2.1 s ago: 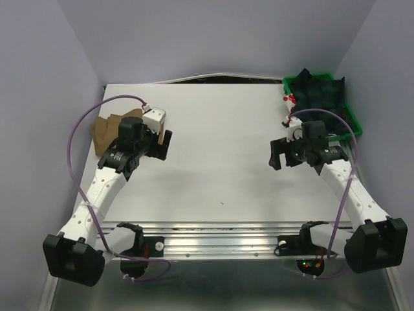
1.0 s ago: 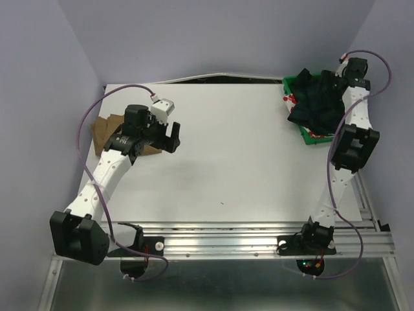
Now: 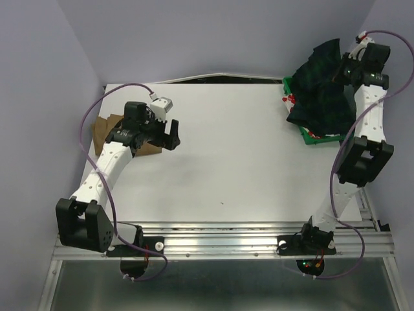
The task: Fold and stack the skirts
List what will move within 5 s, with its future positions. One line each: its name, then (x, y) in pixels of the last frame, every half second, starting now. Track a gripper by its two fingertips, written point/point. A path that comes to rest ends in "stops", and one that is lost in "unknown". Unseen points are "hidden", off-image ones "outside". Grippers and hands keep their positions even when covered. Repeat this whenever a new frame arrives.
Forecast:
dark green plaid skirt: (320, 93) (312, 73) (271, 113) (245, 148) (245, 148) (245, 148) (245, 148) (245, 148) (242, 147) (237, 144) (232, 140)
robot's left gripper: (162, 135)/(180, 142) (152, 123)/(170, 128) (150, 119)/(168, 128) (171, 153)/(182, 171) (213, 158)/(221, 179) (240, 157)/(249, 175) (253, 155)/(262, 174) (252, 160)/(255, 165) (237, 134)/(237, 134) (231, 127)/(231, 127) (225, 122)/(225, 122)
robot's right gripper: (329, 75)/(329, 75) (324, 39)/(324, 39) (280, 73)/(280, 73) (229, 128)/(233, 130) (264, 108)/(278, 111) (284, 159)/(297, 163) (278, 167)/(286, 172) (277, 168)/(277, 168) (276, 156)/(284, 162) (258, 166)/(266, 175) (251, 170)/(251, 170)

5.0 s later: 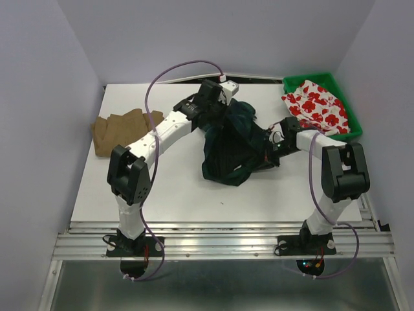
dark green plaid skirt: (232, 140) (231, 134) (229, 143) (227, 146) (226, 145) (225, 141) (226, 145) (227, 147) (227, 147) (227, 147) (225, 143)
robot's left gripper: (224, 121)/(224, 121) (208, 133)/(208, 133) (208, 164)/(208, 164) (218, 162)/(218, 162) (216, 159)/(216, 159) (200, 149)/(200, 149) (183, 147)/(190, 151) (200, 146)/(208, 155) (205, 138)/(214, 147) (209, 138)/(209, 138) (207, 136)/(207, 136)
robot's right gripper: (252, 169)/(252, 169) (279, 129)/(279, 129) (258, 136)/(271, 132) (255, 161)/(267, 161) (260, 153)/(267, 156) (270, 153)/(270, 153) (275, 156)/(275, 156) (264, 162)/(264, 162) (263, 162)/(264, 162) (263, 162)/(268, 161) (263, 160)/(263, 160)

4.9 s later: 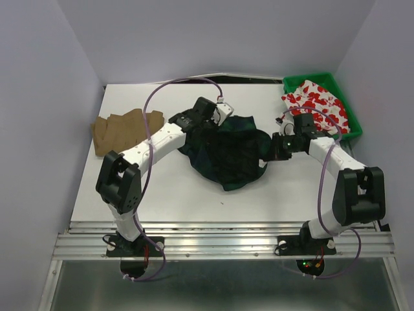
dark green plaid skirt: (226, 146) (221, 130) (220, 136) (218, 141) (218, 140) (218, 137) (217, 140) stops
robot's left gripper: (208, 136)/(208, 136) (183, 109)/(183, 109) (174, 73)/(174, 73) (176, 155)/(176, 155) (174, 156)/(175, 157) (177, 147)/(177, 147) (179, 143)/(186, 160) (168, 166)/(170, 188) (171, 158)/(174, 179) (227, 151)/(228, 169) (259, 163)/(261, 177)
robot's right gripper: (263, 159)/(264, 159) (282, 125)/(282, 125) (293, 80)/(293, 80) (275, 163)/(275, 162) (270, 168)/(276, 164) (273, 160)/(273, 160) (260, 155)/(261, 153) (286, 164)/(292, 153) (281, 177)/(281, 164) (274, 147)/(277, 141) (262, 155)/(266, 154)

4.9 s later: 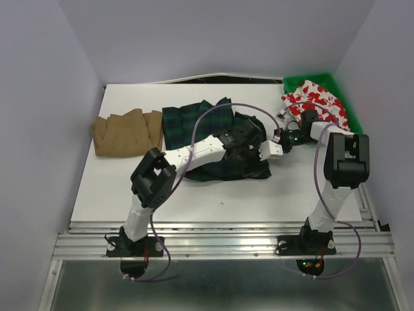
robot's left gripper: (256, 162)/(258, 176) (257, 172)/(260, 184) (262, 173)/(263, 178) (257, 181)/(257, 181) (247, 170)/(247, 170) (232, 163)/(233, 178) (163, 140)/(174, 151) (162, 162)/(178, 159) (170, 177)/(185, 170) (165, 167)/(165, 167) (160, 129)/(160, 129)
robot's right gripper: (263, 154)/(267, 152) (259, 159)/(262, 159) (259, 159)/(259, 159) (258, 157)/(258, 157) (255, 156)/(255, 156) (258, 151)/(265, 151) (265, 153)/(274, 152) (259, 164)/(268, 171) (257, 170)/(262, 174) (260, 166)/(260, 166) (270, 128)/(270, 128)

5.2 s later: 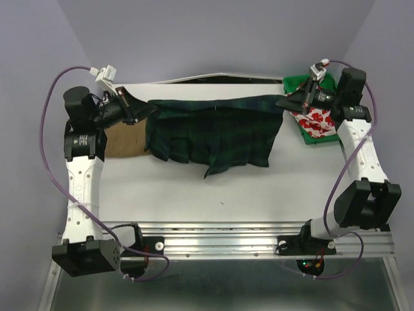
dark green plaid skirt: (213, 133) (220, 140) (227, 122) (227, 124) (227, 102) (223, 68) (221, 119) (222, 130) (223, 137) (223, 140) (224, 153)
robot's left gripper: (156, 106)/(156, 106) (159, 118)/(159, 118) (169, 96)/(169, 96) (169, 106)/(169, 106) (180, 56)/(180, 56) (181, 83)/(181, 83) (178, 142)/(178, 142) (174, 159)/(175, 159) (157, 127)/(169, 131) (186, 142)/(193, 144) (192, 128)/(199, 131)
robot's right gripper: (276, 104)/(276, 104) (281, 97)/(281, 97) (286, 79)/(286, 79) (286, 91)/(286, 91) (282, 59)/(282, 59) (274, 81)/(274, 81) (265, 148)/(265, 148) (266, 168)/(267, 168) (268, 139)/(277, 136) (264, 144)/(268, 142) (248, 196)/(249, 193)

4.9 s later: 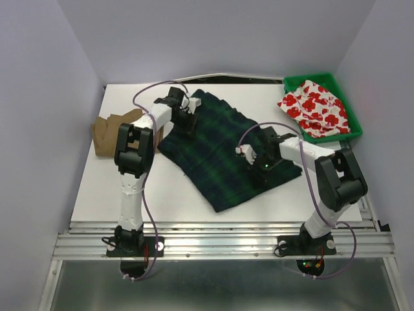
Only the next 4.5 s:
dark green plaid skirt: (224, 153) (224, 152) (224, 154) (224, 162) (217, 176) (218, 181) stops
robot's left gripper: (189, 136)/(196, 138) (196, 124)/(203, 128) (205, 153)/(211, 157) (198, 156)/(204, 162) (192, 173)/(196, 179) (195, 121)/(202, 130) (186, 119)/(193, 128) (184, 127)/(188, 132) (180, 125)/(186, 133) (179, 122)/(185, 129)
robot's right gripper: (254, 188)/(255, 184) (247, 133)/(250, 131) (235, 132)/(238, 131) (250, 153)/(252, 152) (246, 177)/(249, 175) (250, 107)/(261, 97) (247, 129)/(255, 117) (249, 127)/(253, 121) (245, 124)/(253, 112) (244, 126)/(251, 114)

